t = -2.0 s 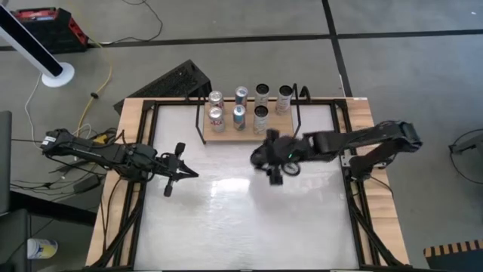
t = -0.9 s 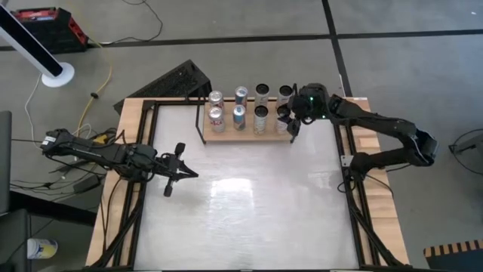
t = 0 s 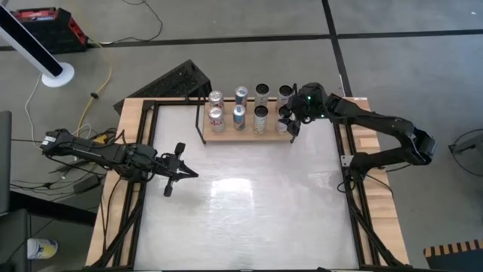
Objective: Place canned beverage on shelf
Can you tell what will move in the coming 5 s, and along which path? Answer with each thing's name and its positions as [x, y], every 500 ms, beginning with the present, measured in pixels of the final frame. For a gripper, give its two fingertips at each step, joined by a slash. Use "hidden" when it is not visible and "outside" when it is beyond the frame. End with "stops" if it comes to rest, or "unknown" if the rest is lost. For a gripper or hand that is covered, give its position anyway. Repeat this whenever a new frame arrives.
robot's left gripper: [199, 175]/[199, 175] [199, 175]/[199, 175] [199, 173]/[199, 173] [185, 159]/[185, 159] [182, 156]/[182, 156] [189, 164]/[189, 164] [190, 167]/[190, 167] stops
robot's right gripper: [278, 121]/[283, 107] [278, 116]/[283, 102] [279, 119]/[283, 104] [296, 140]/[297, 131] [292, 152]/[292, 150] [294, 155]/[294, 154] stops

